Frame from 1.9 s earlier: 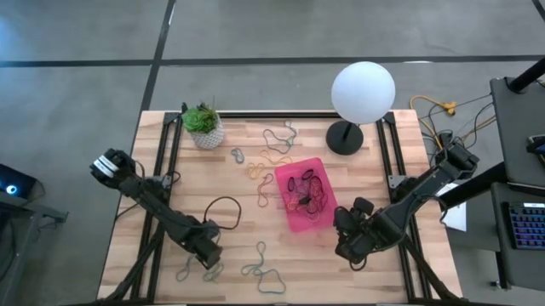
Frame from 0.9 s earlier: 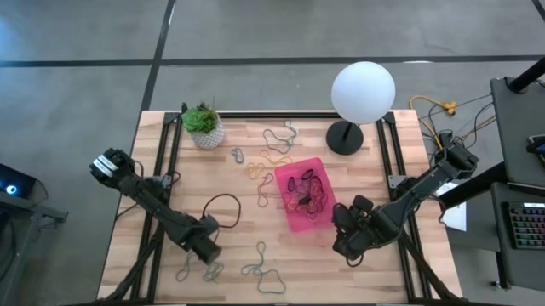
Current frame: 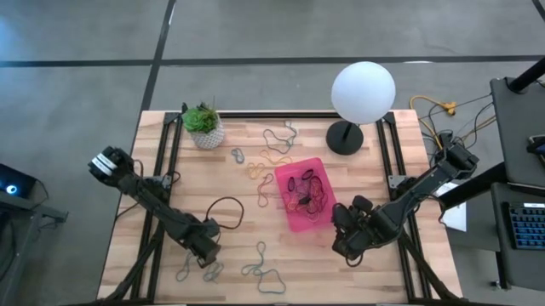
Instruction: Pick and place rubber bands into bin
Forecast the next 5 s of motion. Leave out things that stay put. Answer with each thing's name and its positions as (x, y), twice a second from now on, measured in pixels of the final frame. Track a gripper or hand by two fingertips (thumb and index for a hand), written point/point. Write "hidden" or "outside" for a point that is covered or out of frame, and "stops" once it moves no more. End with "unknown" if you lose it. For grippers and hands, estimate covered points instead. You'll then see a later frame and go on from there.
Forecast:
gray rubber band: (185, 267) hidden hidden hidden hidden (303, 194) stops
robot's left gripper: (202, 249)/(202, 249) (255, 246)/(255, 246) (301, 189)/(301, 189) (299, 195)/(300, 197) (265, 225)/(264, 231) (245, 244)/(246, 251) (235, 260)/(237, 266) stops
robot's right gripper: (336, 230)/(342, 219) (336, 230)/(342, 219) (341, 236)/(347, 225) (339, 238)/(346, 227) (310, 241)/(310, 228) (294, 272)/(288, 259) (292, 293)/(282, 282) (291, 289)/(280, 282) (284, 284)/(274, 278) (285, 290)/(278, 286) (284, 289)/(281, 287)

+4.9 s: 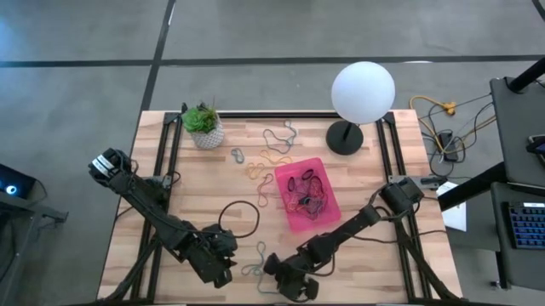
gray rubber band: (270, 281) hidden hidden hidden (297, 220) stops
coiled gray rubber band: hidden hidden hidden hidden hidden (214, 272) (214, 272) (235, 269) (267, 235) (291, 202) (296, 196)
robot's left gripper: (235, 259)/(237, 265) (236, 256)/(238, 263) (242, 253)/(244, 259) (242, 250)/(244, 256) (225, 263)/(226, 269) (207, 269)/(210, 275) (210, 272)/(214, 276) (222, 273)/(222, 273) (275, 239)/(275, 239) (309, 181)/(309, 181) (299, 195)/(300, 201)
robot's right gripper: (283, 290)/(278, 287) (290, 283)/(290, 283) (294, 208)/(294, 208) (309, 213)/(309, 211) (314, 227)/(314, 215) (318, 236)/(318, 222) (318, 235)/(318, 221) (317, 235)/(318, 221) (319, 235)/(321, 222) (329, 242)/(332, 229) (333, 237)/(336, 225)

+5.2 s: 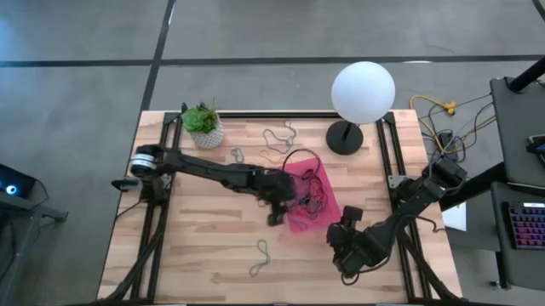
gray rubber band: (261, 258) (261, 258) (260, 258) (259, 258) (258, 259) (257, 261) (257, 262) (257, 262) (257, 262) (253, 256) (272, 220)
robot's left gripper: (292, 200)/(292, 210) (255, 246)/(247, 254) (270, 248)/(262, 255) (266, 253)/(259, 258) (246, 256)/(246, 256) (261, 247)/(261, 247) (267, 246)/(264, 250) (267, 254)/(262, 263) (267, 253)/(263, 259) (257, 257)/(257, 257) (273, 211)/(273, 211)
robot's right gripper: (333, 236)/(336, 224) (325, 240)/(326, 227) (321, 246)/(322, 233) (320, 247)/(322, 233) (318, 244)/(320, 230) (315, 236)/(318, 223) stops

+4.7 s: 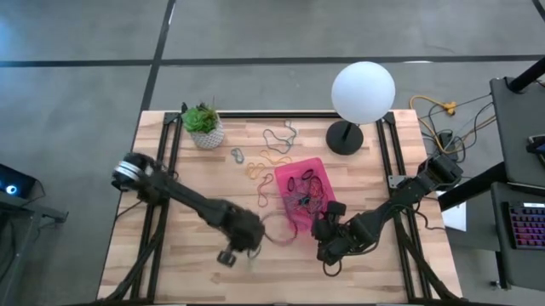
gray rubber band: (251, 252) (286, 198) (296, 190) stops
red rubber band: (265, 190) (265, 190) (265, 190) (265, 190) (265, 190) (265, 190) hidden hidden (257, 208) (259, 210) (262, 209)
robot's left gripper: (248, 251)/(248, 251) (295, 187)/(295, 187) (306, 180)/(306, 186) (262, 179)/(269, 188) (258, 183)/(265, 189) (261, 178)/(268, 183) (260, 186)/(264, 190) (254, 208)/(254, 208) (282, 189)/(282, 189) (261, 212)/(261, 217) (259, 207)/(259, 216)
robot's right gripper: (316, 234)/(319, 222) (323, 246)/(325, 234) (339, 257)/(342, 244) (329, 238)/(332, 225) (333, 239)/(338, 227) (336, 244)/(340, 232) stops

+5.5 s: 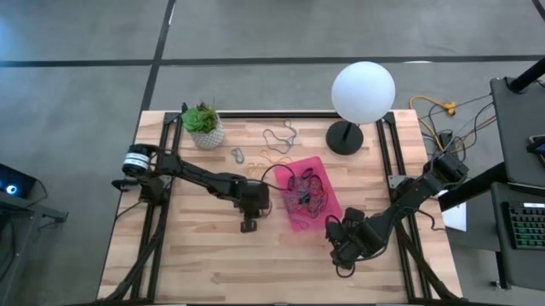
red rubber band: (263, 206) (297, 201) hidden hidden (310, 196) stops
robot's left gripper: (259, 221)/(259, 221) (305, 195)/(305, 195) (308, 188)/(310, 194) (267, 173)/(269, 183) (249, 190)/(254, 198) (238, 175)/(244, 180) (231, 170)/(238, 172) (216, 151)/(224, 156) stops
robot's right gripper: (337, 244)/(340, 232) (337, 244)/(341, 232) (337, 244)/(341, 232) (332, 242)/(335, 230) (310, 204)/(316, 194) (284, 150)/(291, 143) (280, 144)/(287, 137) (282, 131)/(291, 130) (278, 132)/(286, 131) (294, 129)/(294, 121) (298, 134)/(296, 127)

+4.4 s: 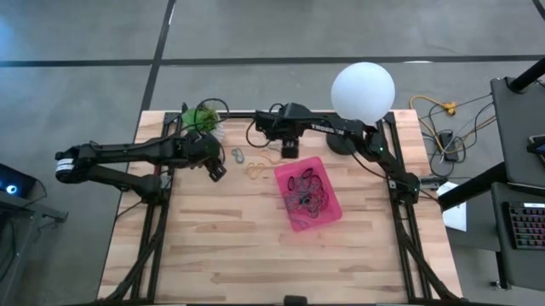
human hand: outside outside (312, 302)/(318, 287) (311, 301)/(316, 286) (311, 300)/(315, 285) (311, 299)/(314, 286) (313, 301)/(317, 290) (301, 303)/(306, 292) outside outside outside
robot's left gripper: (215, 150)/(221, 157) (216, 152)/(222, 159) (215, 157)/(222, 163) (218, 158)/(224, 164) (219, 158)/(225, 164) (219, 158)/(225, 164) (219, 158)/(225, 164) (219, 158)/(225, 164) (219, 158)/(225, 164) (226, 163)/(231, 171) (240, 181)/(243, 187)
robot's right gripper: (291, 139)/(292, 131) (296, 133)/(294, 126) (298, 136)/(296, 131) (293, 138)/(290, 130) (296, 141)/(293, 134) (294, 143)/(292, 138) (295, 141)/(295, 141) (281, 119)/(281, 119) (286, 112)/(286, 112) (305, 165)/(305, 165) (310, 183)/(310, 182)

